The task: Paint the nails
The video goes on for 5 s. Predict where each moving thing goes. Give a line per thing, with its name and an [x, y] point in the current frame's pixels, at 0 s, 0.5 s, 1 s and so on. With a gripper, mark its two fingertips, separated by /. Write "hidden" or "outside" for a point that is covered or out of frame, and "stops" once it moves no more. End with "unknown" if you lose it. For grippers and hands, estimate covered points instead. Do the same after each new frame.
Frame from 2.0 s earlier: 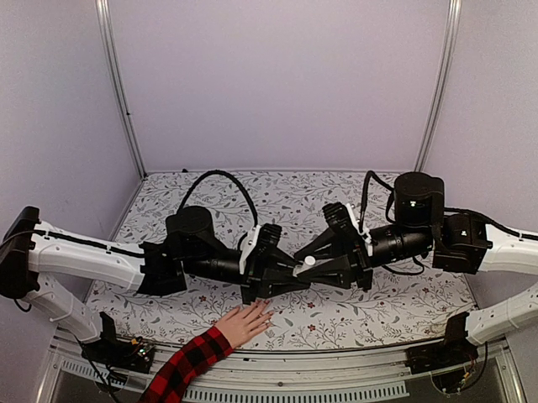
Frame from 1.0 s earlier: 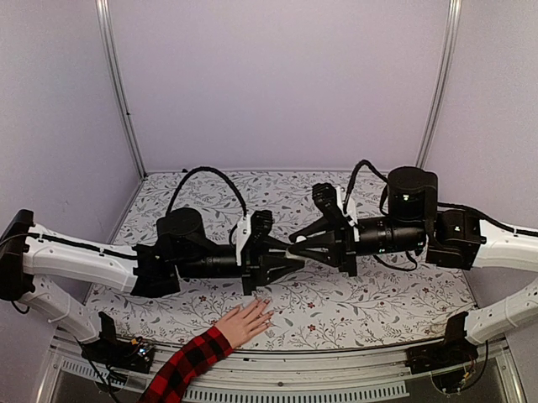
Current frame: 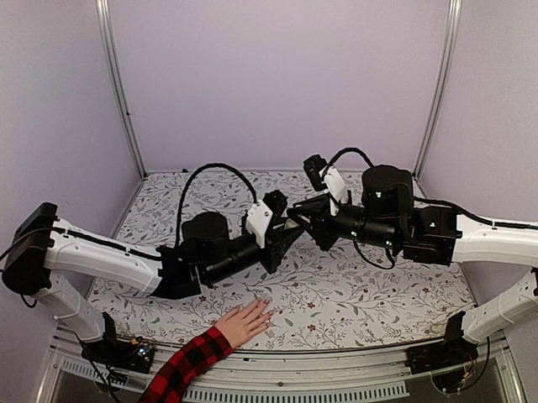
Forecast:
nail polish bottle with white cap: [293, 219] [293, 226] [302, 257] [303, 272] [300, 264] [295, 250] [290, 235] [291, 235] [298, 259] [297, 270] [296, 261]
robot's left gripper: [295, 220]/[302, 226] [290, 220]/[296, 227] [309, 263]/[308, 274] [312, 278]/[309, 289] [305, 261]/[304, 272] [295, 240]/[298, 249] [284, 226]/[290, 233] [294, 233]/[298, 241] [304, 265]/[303, 275] [303, 278]/[300, 288] [302, 270]/[300, 280]
robot's right gripper: [288, 214]/[292, 210] [295, 228]/[308, 203] [304, 277]/[299, 249] [305, 278]/[303, 270] [297, 261]/[296, 253] [288, 239]/[289, 233] [280, 223]/[284, 219] [283, 233]/[297, 215] [304, 253]/[308, 220] [301, 282]/[296, 259] [295, 267]/[294, 261]

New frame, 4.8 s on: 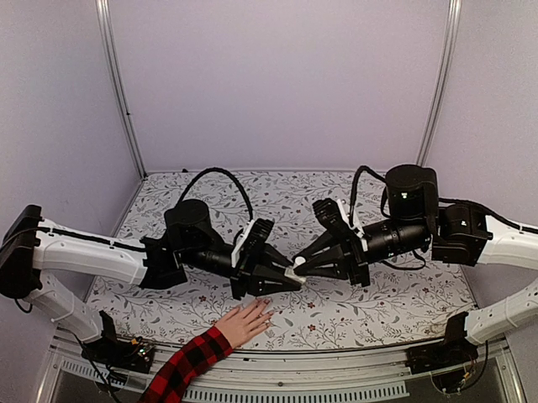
nail polish bottle with white cap: [297, 270] [292, 243] [283, 219] [285, 217] [291, 225] [298, 245] [302, 252] [296, 239] [286, 222] [285, 217] [281, 218]
robot's left gripper: [303, 274]/[300, 283] [297, 243]/[298, 252] [285, 221]/[291, 227] [286, 220]/[292, 226] [293, 229]/[297, 237] [307, 257]/[307, 267] [308, 259]/[307, 269] [301, 237]/[304, 246] [286, 222]/[292, 229] [287, 217]/[294, 222] [279, 216]/[286, 222]
robot's right gripper: [295, 270]/[294, 265] [290, 241]/[291, 236] [280, 217]/[283, 213] [282, 216]/[289, 210] [302, 241]/[312, 209] [300, 267]/[299, 238] [298, 258]/[297, 252] [293, 236]/[294, 230] [280, 219]/[284, 215] [283, 212]/[287, 209] [296, 217]/[315, 194]

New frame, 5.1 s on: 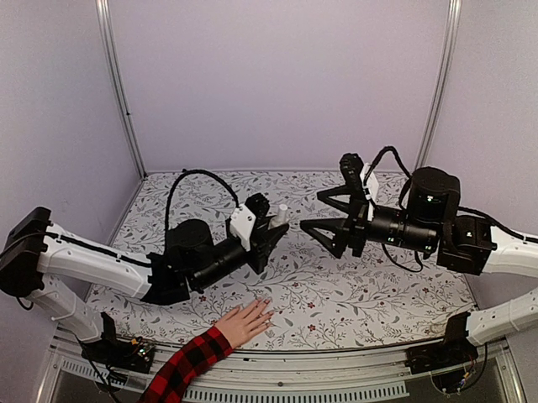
nail polish bottle with white cap: [279, 218] [285, 248] [291, 270] [294, 277] [293, 266] [289, 240] [288, 221] [289, 230] [289, 243] [290, 242] [291, 237]
robot's left gripper: [279, 219]/[286, 225] [287, 243]/[289, 253] [301, 277]/[297, 289] [303, 281]/[299, 292] [300, 267]/[298, 278] [294, 240]/[296, 250] [290, 220]/[295, 227] [291, 227]/[294, 236] [296, 253]/[294, 264] [296, 243]/[296, 253] [295, 240]/[297, 249]
robot's right gripper: [301, 224]/[318, 196] [309, 260]/[313, 224] [311, 277]/[301, 241] [295, 279]/[292, 270] [290, 264]/[288, 258] [285, 236]/[285, 231] [287, 213]/[290, 209] [309, 217]/[318, 192] [308, 249]/[307, 217] [291, 249]/[291, 232] [290, 236]/[291, 231]

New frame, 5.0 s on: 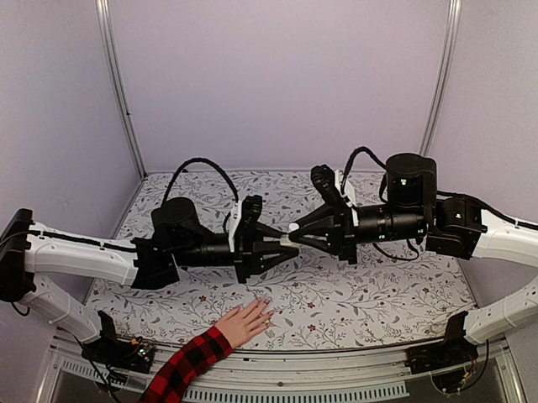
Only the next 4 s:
nail polish bottle with white cap: [291, 237] [309, 230] [324, 232] [313, 248] [310, 255] stops
robot's left gripper: [295, 239]/[297, 249] [274, 210]/[288, 248] [224, 200]/[247, 219] [214, 202]/[239, 217] [210, 205]/[235, 219] [207, 205]/[231, 218] [204, 201]/[230, 210] [197, 196]/[224, 194] [201, 225]/[227, 224]
robot's right gripper: [290, 236]/[291, 231] [308, 223]/[310, 219] [325, 224]/[328, 222] [311, 241]/[314, 239] [308, 249]/[310, 247] [304, 251]/[313, 244] [301, 241]/[321, 226] [342, 204]/[366, 198] [371, 229]/[395, 230]

